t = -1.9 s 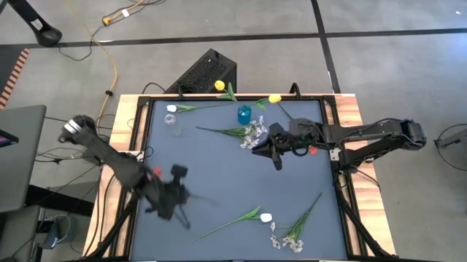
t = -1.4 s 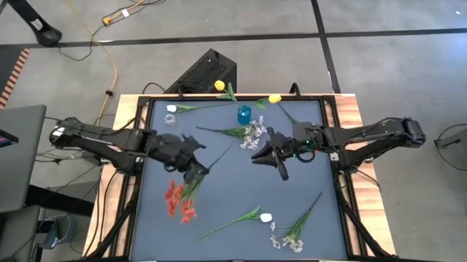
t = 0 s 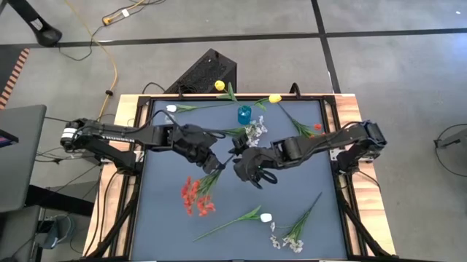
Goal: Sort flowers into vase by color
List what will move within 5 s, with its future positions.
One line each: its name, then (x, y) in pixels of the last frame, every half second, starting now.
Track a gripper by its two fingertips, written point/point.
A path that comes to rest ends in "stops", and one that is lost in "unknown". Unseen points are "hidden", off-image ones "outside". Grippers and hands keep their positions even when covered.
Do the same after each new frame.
red flower bunch: (205, 187) (206, 188) (201, 185) (207, 157) (214, 130) (221, 102) (213, 106) (206, 110) (205, 115) (210, 120) (209, 118)
robot's left gripper: (224, 168)/(224, 168) (224, 168)/(224, 168) (224, 167)/(225, 169) (227, 152)/(228, 157) (225, 129)/(227, 135) (229, 118)/(230, 125) (231, 128)/(231, 135) (231, 128)/(230, 134) (230, 133)/(230, 133) (232, 140)/(232, 140) (230, 135)/(230, 135)
robot's right gripper: (234, 161)/(230, 152) (234, 159)/(232, 153) (236, 160)/(235, 159) (246, 168)/(245, 167) (260, 159)/(260, 158) (243, 137)/(242, 136) (230, 142)/(229, 141) (228, 147)/(228, 146) (229, 154)/(228, 152) (233, 161)/(229, 154) (229, 155)/(227, 146)

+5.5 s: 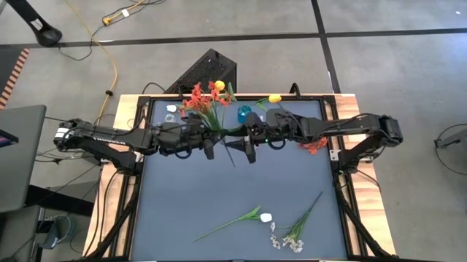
red flower bunch: (209, 115) (207, 113) (207, 115) (207, 115) (205, 120) (227, 86) (249, 52) (249, 46) (245, 59) (243, 68) (240, 71)
robot's left gripper: (228, 131)/(228, 131) (226, 129)/(226, 129) (224, 131)/(224, 131) (224, 132)/(224, 132) (219, 128)/(222, 133) (205, 139)/(207, 147) (211, 150)/(214, 159) (215, 154)/(218, 162) (213, 148)/(218, 156) stops
robot's right gripper: (225, 146)/(227, 136) (217, 149)/(220, 140) (217, 147)/(220, 140) (217, 143)/(219, 139) (221, 142)/(222, 141) (238, 109)/(238, 109) (255, 61)/(256, 60) (242, 72)/(242, 72) (243, 83)/(243, 83) (243, 87)/(243, 87) (239, 93)/(240, 93)

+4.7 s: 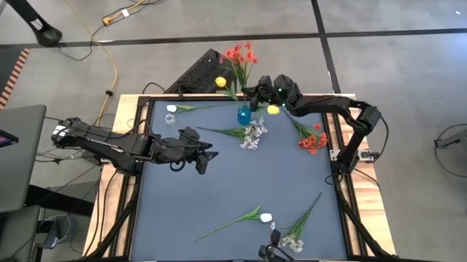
red flower bunch: (241, 71) (239, 72) (238, 69) (238, 68) (238, 68) (238, 68) (237, 68) (238, 71) (238, 79) (239, 86) (239, 86)
yellow tulip: (263, 108) (264, 110) (278, 109) (282, 110) (280, 109) (281, 109) (281, 109) (282, 111) (286, 116) stops
robot's left gripper: (213, 146)/(218, 152) (213, 146)/(218, 153) (213, 147)/(218, 154) (213, 146)/(218, 154) (213, 147)/(218, 156) (216, 151)/(220, 160) stops
robot's right gripper: (242, 90)/(242, 89) (240, 94)/(241, 93) (248, 100)/(252, 94) (253, 88)/(258, 82) (273, 62)/(280, 58) (251, 74)/(257, 71) (239, 78)/(245, 75) (242, 81)/(242, 81) (243, 91)/(243, 91) (244, 96)/(246, 95) (250, 96)/(256, 90)

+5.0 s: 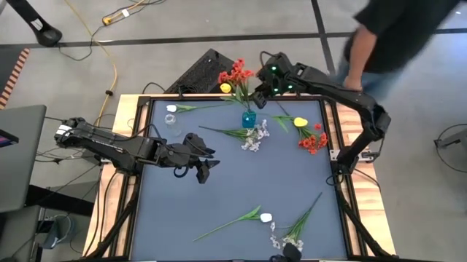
red flower bunch: (305, 132) (305, 132) (305, 132) (305, 132) (305, 132) (305, 132) (305, 132) (305, 132) (305, 132) (305, 129) (306, 119)
yellow tulip: (285, 119) (285, 119) (282, 116) (278, 113) (272, 108) (266, 105) (263, 110) stops
robot's right gripper: (250, 96)/(256, 90) (268, 110)/(272, 104) (293, 152)/(296, 145) (295, 138)/(298, 135) (275, 113)/(277, 111) (264, 111)/(266, 109) (277, 115)/(279, 111) (294, 121)/(301, 117) (289, 121)/(296, 117) (291, 125)/(296, 122) (294, 108)/(294, 107)

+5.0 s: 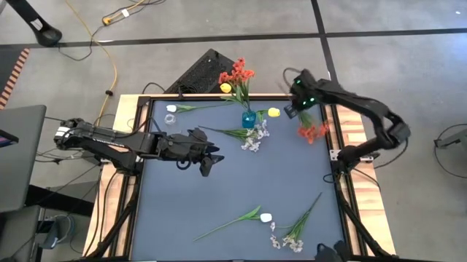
red flower bunch: (306, 119) (300, 84) (273, 98) (253, 108) (233, 118) (233, 121) (229, 113) (215, 99) (214, 100) stops
robot's left gripper: (220, 150)/(224, 157) (222, 155)/(225, 163) (226, 175)/(224, 178) (225, 174)/(221, 175) (228, 168)/(226, 170) (228, 164)/(228, 164) (230, 155)/(230, 155) (222, 131)/(222, 131) (224, 134)/(224, 134) (226, 139)/(226, 139) (226, 137)/(226, 137)
robot's right gripper: (294, 108)/(294, 107) (293, 76)/(294, 75) (264, 118)/(264, 117) (234, 137)/(233, 137) (227, 141)/(226, 141) (227, 144)/(226, 144) (229, 140)/(227, 137) (239, 141)/(238, 129) (231, 146)/(229, 132) (225, 136)/(225, 124) (218, 142)/(218, 130)

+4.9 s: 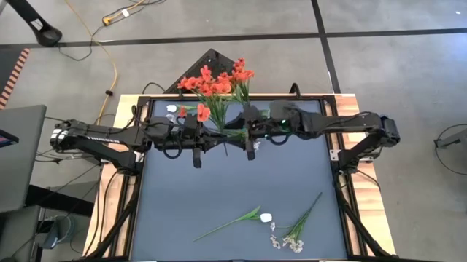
red flower bunch: (239, 86) (239, 86) (239, 86) (238, 85) (237, 85) (235, 84) (244, 90) (244, 90) (244, 86) (250, 83) (253, 81)
red flower bunch: (211, 103) (214, 102) (228, 96) (243, 89) (255, 82) (267, 76) (280, 68) (279, 70) (271, 77) stops
yellow tulip: (236, 100) (236, 100) (236, 100) (234, 99) (232, 97) (230, 95) (237, 103) (237, 103) (237, 98) (242, 90) (244, 87)
robot's left gripper: (226, 138)/(226, 138) (226, 138)/(226, 138) (225, 134)/(225, 136) (214, 134)/(216, 140) (216, 138)/(219, 144) (216, 138)/(219, 143) (216, 139)/(218, 144) (216, 138)/(218, 144) (218, 144)/(219, 151) stops
robot's right gripper: (221, 140)/(221, 128) (218, 135)/(219, 126) (219, 129)/(220, 129) (255, 92)/(255, 92) (259, 88)/(259, 88) (252, 93)/(252, 93) (263, 87)/(263, 86) (265, 91)/(265, 91) (258, 97)/(259, 97) stops

